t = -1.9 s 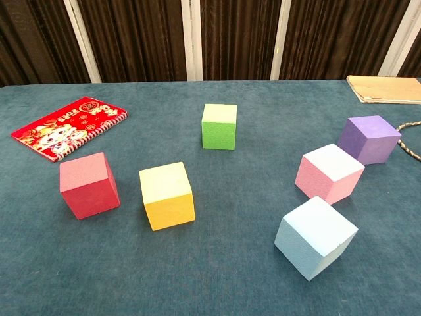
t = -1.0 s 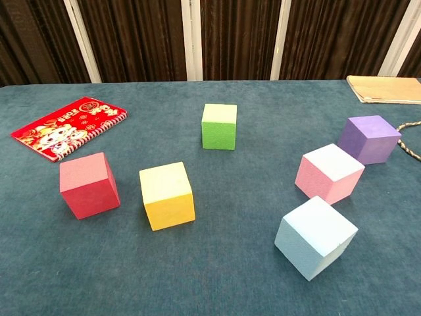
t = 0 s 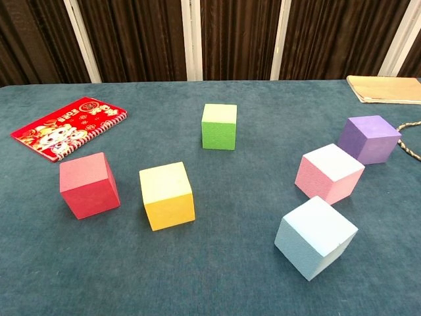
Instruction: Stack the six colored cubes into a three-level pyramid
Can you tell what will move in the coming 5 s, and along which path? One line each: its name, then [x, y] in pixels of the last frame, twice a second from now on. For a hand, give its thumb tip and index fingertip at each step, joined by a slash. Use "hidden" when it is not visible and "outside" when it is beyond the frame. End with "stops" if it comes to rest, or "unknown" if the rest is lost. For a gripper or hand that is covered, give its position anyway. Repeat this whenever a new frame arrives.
red cube: [89, 186] [89, 186] [89, 186] [89, 186] [89, 186] [89, 185] [89, 180] [85, 171] [85, 127] [100, 100] [125, 91]
left robot hand: outside outside [26, 186]/[38, 139] [48, 185]/[58, 142] [69, 191]/[74, 154] [74, 193]/[75, 159] [76, 189]/[73, 158] [73, 178]/[68, 148] [72, 132]/[72, 103] [87, 102]/[90, 77] [113, 93]/[118, 69]

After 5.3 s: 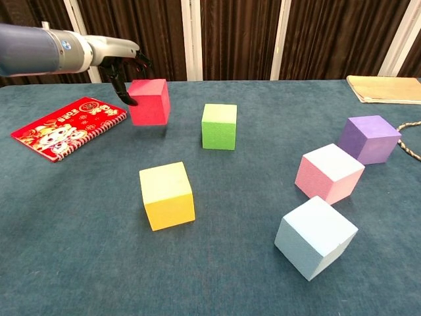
red cube: [149, 102] [167, 114] [175, 117] [183, 121] [186, 122] [187, 123] [188, 124] [189, 124] stops
left robot hand: [137, 104]/[143, 81] [156, 117]/[160, 94] [164, 120]/[168, 98] [173, 125]/[176, 102] [176, 126]/[179, 103] [178, 126]/[180, 103] [179, 128]/[182, 104] [179, 128]/[183, 105] [182, 130]/[186, 106] [183, 131]/[187, 107] [179, 130]/[187, 100]

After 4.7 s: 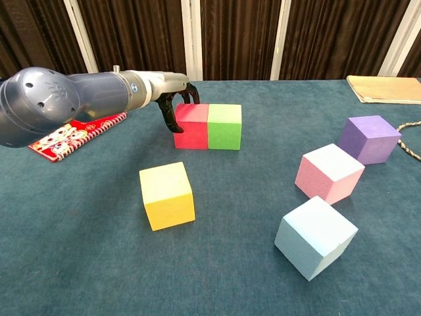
left robot hand: [183, 132]/[187, 107] [177, 129]/[186, 95] [112, 88]/[122, 46] [72, 64]/[84, 16] outside outside outside outside outside outside outside
right robot hand: outside outside outside outside outside [412, 172]/[378, 116] [372, 191]/[335, 139] [345, 189]/[312, 144] [333, 188]/[307, 154] [329, 189]/[306, 157] [340, 188]/[312, 153]

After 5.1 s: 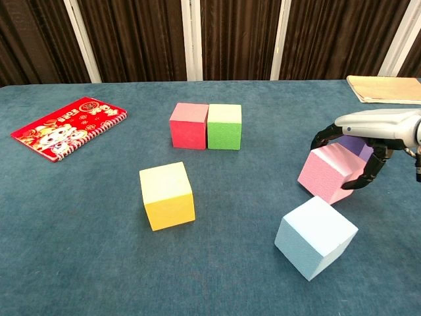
pink cube: [332, 174] [325, 164] [320, 138] [316, 124] [285, 113] [278, 118] [272, 124] [271, 127] [267, 128] [262, 128] [260, 129]
right robot hand: [342, 188]/[313, 152] [334, 178]/[308, 142] [328, 152]/[303, 117] [314, 132]/[301, 103] [276, 117]/[280, 93] [267, 123]/[272, 98] [262, 130]/[266, 104] [261, 133]/[265, 107] [256, 134]/[261, 108] [252, 135]/[256, 109] [249, 135]/[254, 109]

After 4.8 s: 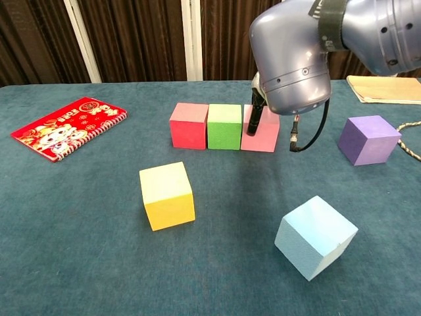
right robot hand: [250, 135]/[255, 109] [249, 136]/[253, 109] [247, 135]/[252, 109] [246, 135]/[251, 109] [246, 135]/[251, 109] [247, 135]/[251, 109] [247, 136]/[252, 109] [247, 137]/[251, 109] [249, 138]/[252, 108] [250, 140]/[251, 106] [245, 139]/[246, 103]

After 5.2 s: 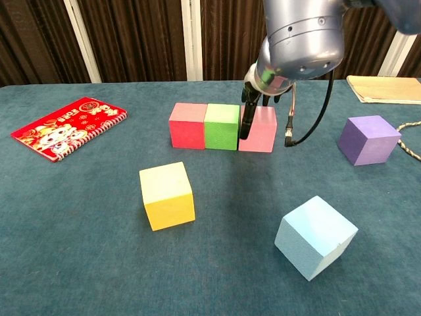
light blue cube: [314, 238] [314, 238] [314, 238] [314, 238] [314, 238] [314, 238] [314, 238] [314, 238] [313, 237] [309, 229] [313, 185]
right robot hand: [243, 138]/[244, 101] [262, 101]/[263, 59] [324, 71]/[312, 22] [400, 106]/[366, 51] [418, 217]/[345, 145] [378, 244]/[304, 170] [353, 255]/[286, 189] [343, 256]/[286, 203] [334, 254]/[289, 211] [325, 245]/[288, 206] [326, 195]/[295, 159]

